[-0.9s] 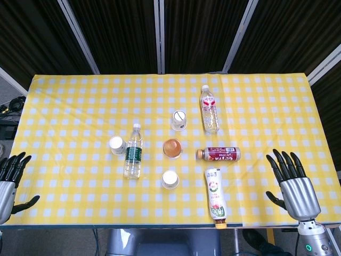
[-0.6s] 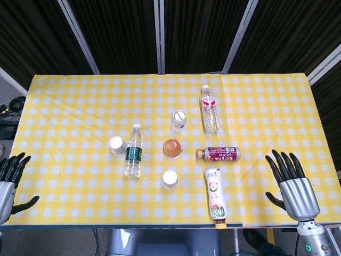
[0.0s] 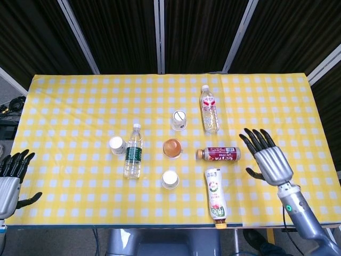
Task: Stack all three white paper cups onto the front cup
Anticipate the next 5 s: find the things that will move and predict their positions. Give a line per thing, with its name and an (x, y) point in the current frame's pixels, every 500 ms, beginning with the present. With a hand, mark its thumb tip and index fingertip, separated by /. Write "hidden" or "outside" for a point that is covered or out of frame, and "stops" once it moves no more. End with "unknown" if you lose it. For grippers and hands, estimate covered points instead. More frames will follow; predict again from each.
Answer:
white paper cup with black line: (179, 121) (179, 121) (179, 121) (175, 120) (172, 120) (171, 133) (177, 164) (171, 172) (168, 177) (170, 179) (170, 179)
left robot hand: (42, 193)/(34, 154) (39, 188)/(30, 149) (36, 185)/(26, 146) (35, 184)/(25, 146) (36, 184)/(26, 146) (38, 187)/(30, 148) (41, 188)/(33, 149) stops
right robot hand: (247, 169)/(240, 135) (201, 136)/(189, 109) (188, 129)/(179, 105) (180, 126)/(174, 107) (175, 124)/(170, 109) (176, 138)/(167, 123) (184, 168)/(172, 154) (178, 175)/(164, 162) (175, 180)/(159, 167) (179, 185)/(158, 168) (203, 179)/(177, 155)

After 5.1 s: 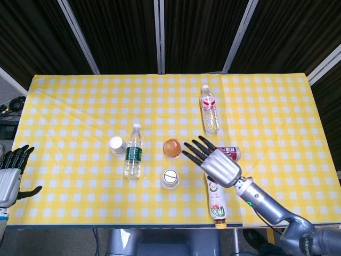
plain white paper cup: (118, 146) (118, 146) (118, 146) (118, 146) (118, 146) (120, 143) (139, 156) (165, 173) (170, 175) (168, 175) (170, 178)
green-label water bottle: (134, 153) (134, 153) (134, 153) (134, 153) (134, 153) (138, 153) (143, 153) (146, 153) stops
left robot hand: (42, 187)/(34, 148) (73, 170)/(77, 133) (99, 160)/(110, 128) (109, 156)/(121, 131) (113, 153)/(121, 135) (114, 151)/(121, 134) (132, 163)/(141, 146) (157, 179)/(170, 163) (162, 180)/(175, 166) (160, 181)/(174, 166) (158, 180)/(179, 160)
right robot hand: (208, 178)/(182, 151) (244, 182)/(233, 149) (259, 184)/(255, 148) (261, 183)/(257, 147) (262, 183)/(258, 146) (263, 182)/(259, 146) (264, 182)/(261, 146) (267, 182)/(265, 145) (269, 181)/(268, 143) stops

